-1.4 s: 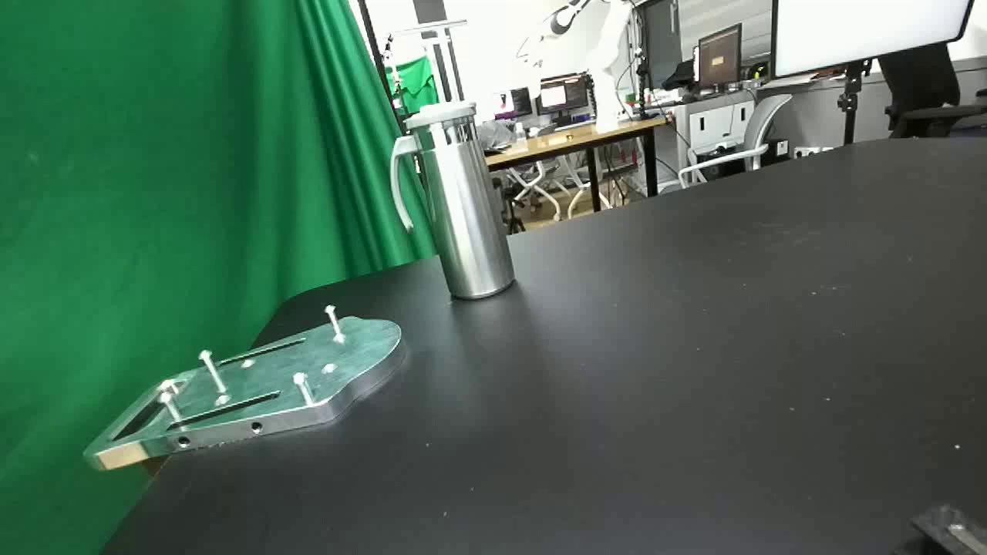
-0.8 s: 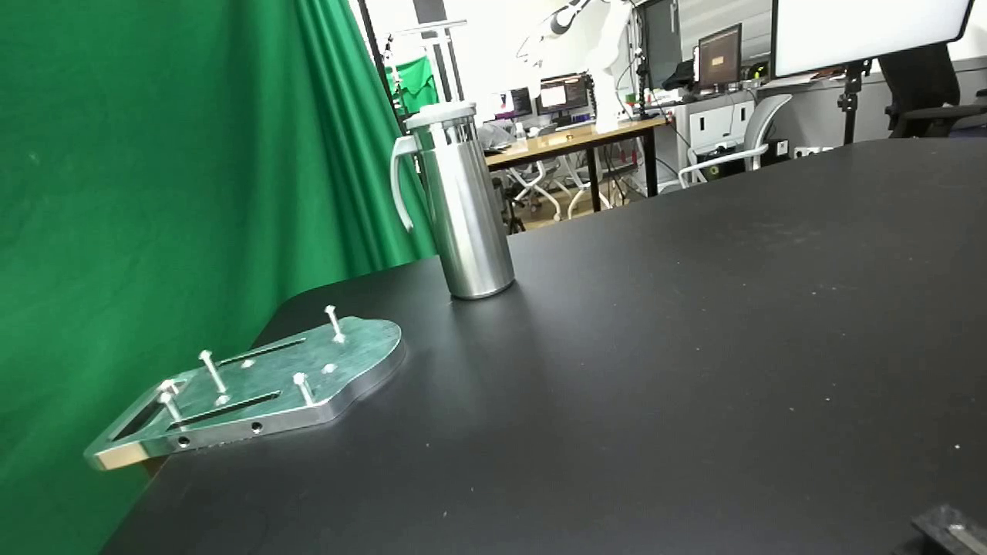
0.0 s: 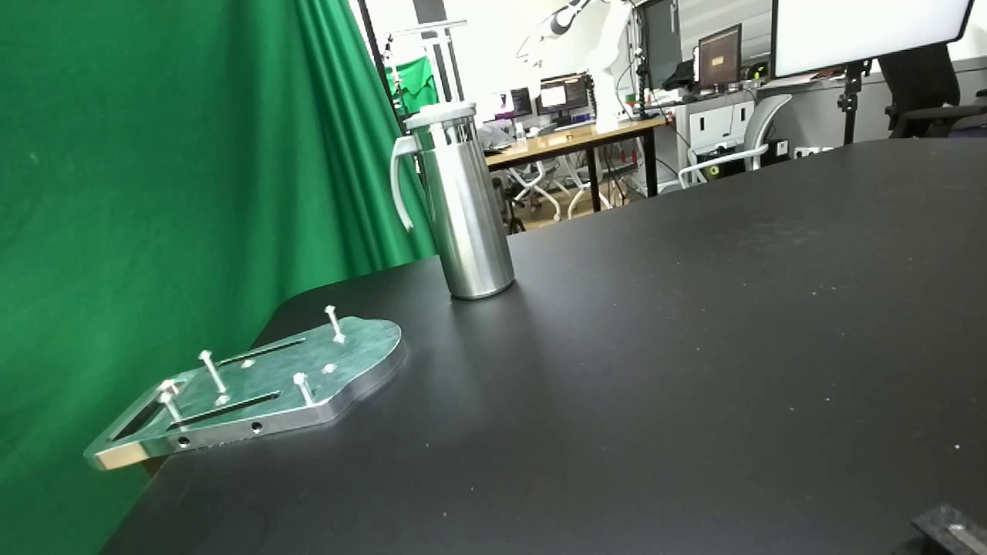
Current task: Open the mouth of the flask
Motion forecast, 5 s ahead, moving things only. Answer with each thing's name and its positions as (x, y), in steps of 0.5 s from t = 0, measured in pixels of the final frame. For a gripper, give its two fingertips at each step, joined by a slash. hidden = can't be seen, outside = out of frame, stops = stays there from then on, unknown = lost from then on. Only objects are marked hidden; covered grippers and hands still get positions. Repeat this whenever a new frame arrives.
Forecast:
black robot gripper: outside outside outside (520, 9)/(523, 8) (506, 21)/(509, 19) (490, 35)/(493, 34) (472, 51)/(475, 50) (450, 77)/(453, 75) (427, 103)/(432, 101) stops

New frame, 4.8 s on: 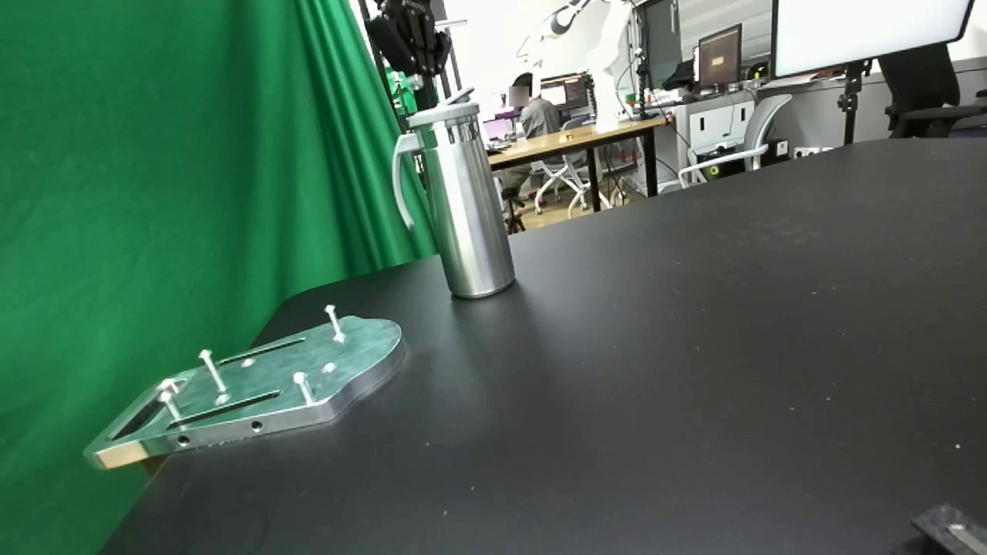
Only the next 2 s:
black robot gripper: (427, 114)/(432, 113) (422, 104)/(427, 103) (417, 79)/(422, 77) (432, 35)/(436, 33) (453, 12)/(456, 11)

